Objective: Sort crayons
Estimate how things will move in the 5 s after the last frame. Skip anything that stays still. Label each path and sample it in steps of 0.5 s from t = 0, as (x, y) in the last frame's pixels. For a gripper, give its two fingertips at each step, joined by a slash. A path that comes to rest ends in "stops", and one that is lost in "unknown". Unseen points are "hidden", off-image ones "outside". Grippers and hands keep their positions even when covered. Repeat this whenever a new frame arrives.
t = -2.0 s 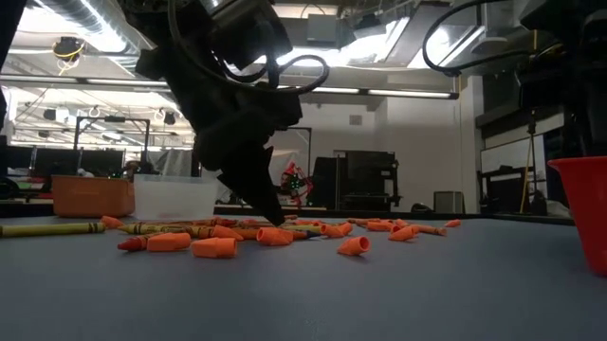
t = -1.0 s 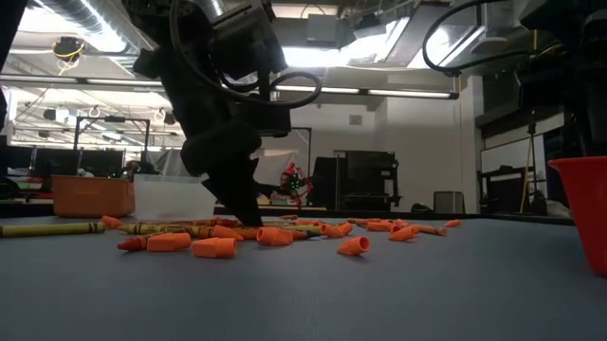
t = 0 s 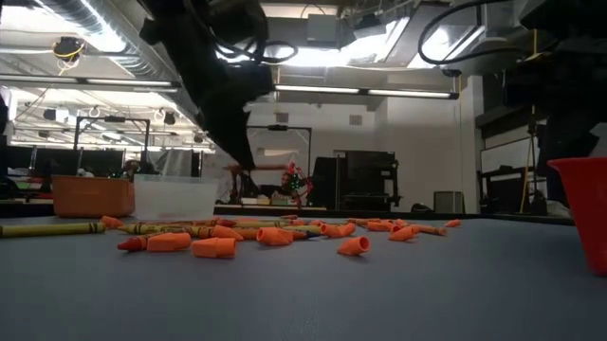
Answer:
red crayon: (254, 168) (211, 159) (192, 163) hidden hidden hidden hidden hidden hidden hidden hidden
robot's left gripper: (250, 168)/(250, 168) (206, 160)/(206, 160) (185, 165)/(185, 165) (184, 164)/(187, 166) (207, 158)/(212, 160) (250, 140)/(252, 138) (248, 154)/(249, 152) (237, 216)/(237, 218) (232, 234)/(232, 236) (234, 222)/(234, 222) (239, 215)/(239, 216)
robot's right gripper: (546, 159)/(545, 173) (524, 162)/(525, 172) (519, 162)/(521, 171) (519, 162)/(521, 171) (519, 162)/(521, 171) (519, 162)/(521, 171) (519, 161)/(521, 171) (519, 161)/(521, 171) (515, 158)/(517, 168) stops

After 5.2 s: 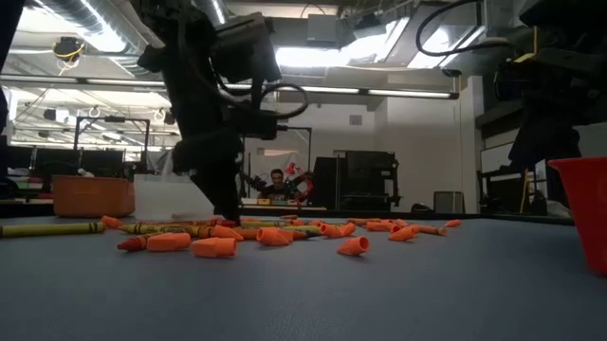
yellow crayon: (249, 224) (245, 224) (242, 198) (210, 164) (144, 136) (114, 134) hidden hidden hidden hidden hidden
robot's left gripper: (236, 223)/(236, 224) (233, 236)/(233, 236) (235, 224)/(235, 224) (212, 161)/(212, 161) (125, 134)/(126, 134) (108, 132)/(110, 133) (119, 133)/(124, 137) (159, 133)/(164, 134) (177, 126)/(182, 127) (181, 124)/(186, 124) (183, 123)/(188, 123)
robot's right gripper: (515, 158)/(517, 168) (514, 158)/(517, 168) (514, 158)/(517, 168) (514, 158)/(517, 168) (513, 156)/(515, 166) (503, 155)/(506, 164) (483, 140)/(487, 150) (449, 133)/(455, 143) (427, 182)/(436, 187) (422, 212)/(432, 213) (422, 213)/(431, 214)

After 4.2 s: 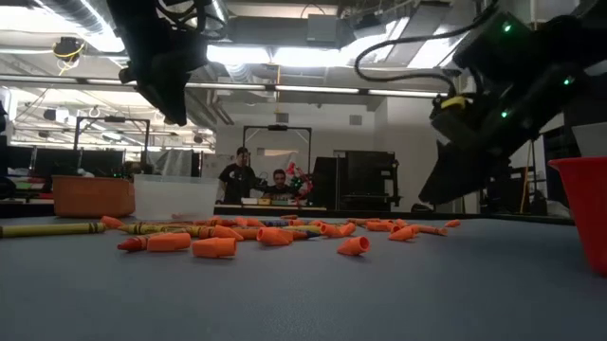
gray-blue crayon: (410, 226) (410, 226) (410, 226) (411, 226) (413, 226) (414, 226) (384, 201) (338, 151) (307, 97) (289, 42) hidden
robot's left gripper: (179, 125)/(184, 125) (183, 123)/(188, 123) (183, 123)/(188, 123) (184, 123)/(189, 123) (195, 119)/(201, 119) (206, 109)/(210, 107) (225, 76)/(225, 73) (221, 68)/(221, 64) (247, 39)/(246, 34) (251, 32)/(250, 27) (265, 5)/outside
robot's right gripper: (422, 198)/(432, 201) (422, 214)/(432, 215) (421, 217)/(431, 217) (423, 230)/(433, 229) (426, 230)/(431, 229) (428, 230)/(430, 230) (394, 204)/(394, 204) (344, 150)/(344, 150) (317, 104)/(317, 105) (299, 44)/(299, 45) (296, 1)/(296, 3)

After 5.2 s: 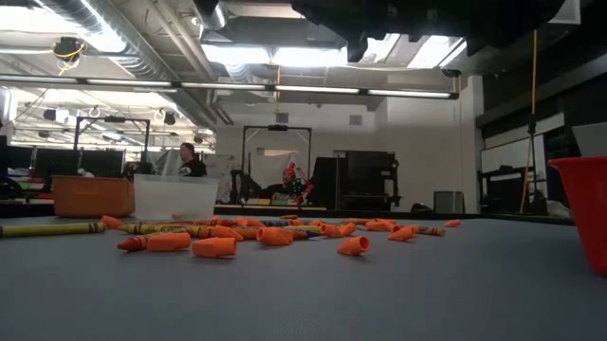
robot's left gripper: outside outside outside outside outside (240, 35)/(240, 34) (64, 31)/(63, 27) outside outside outside outside
robot's right gripper: outside outside outside outside outside/(295, 7) (321, 97)/(319, 106) (351, 143)/(345, 148) stops

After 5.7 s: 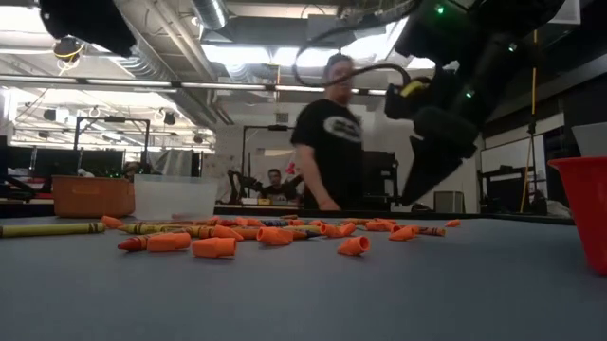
orange crayon: (414, 229) (414, 229) (415, 229) (416, 229) (419, 223) (425, 206) (432, 189) (484, 149) hidden hidden hidden
robot's left gripper: (136, 58)/(136, 48) (165, 74)/(169, 68) (171, 73)/(176, 67) stops
robot's right gripper: (404, 201)/(408, 201) (419, 213)/(423, 211) (414, 216)/(420, 214) (420, 239)/(425, 235) (424, 239)/(424, 238) (418, 231)/(418, 231) (432, 199)/(432, 199) (483, 149)/(482, 149) outside outside outside

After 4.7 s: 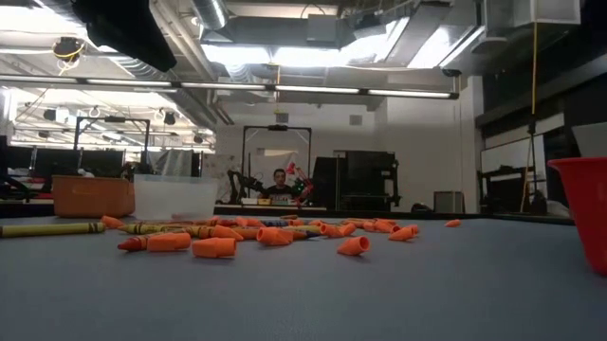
red-orange crayon: (169, 239) (169, 239) (169, 239) (169, 239) (162, 238) (156, 236) (161, 207) (192, 179) (266, 151) (309, 123) (331, 95)
orange eraser cap: (227, 233) (227, 233) (227, 233) (227, 233) (227, 233) (239, 235) stops
robot's left gripper: (172, 73)/(175, 67) (175, 73)/(179, 66) (200, 137)/(205, 127) (166, 233)/(174, 231) (163, 246)/(168, 246) (164, 247)/(164, 247) (163, 237)/(164, 237) (217, 181)/(217, 181) (279, 157)/(279, 157) (341, 101)/(342, 101) (353, 83)/(354, 83)
robot's right gripper: outside outside outside (602, 83)/(590, 88) (601, 81)/(589, 87) (599, 79)/(587, 86) (565, 69)/(552, 74) (524, 43)/(506, 47) (433, 53)/(420, 57) (375, 44)/(365, 52) (370, 50)/(361, 57)

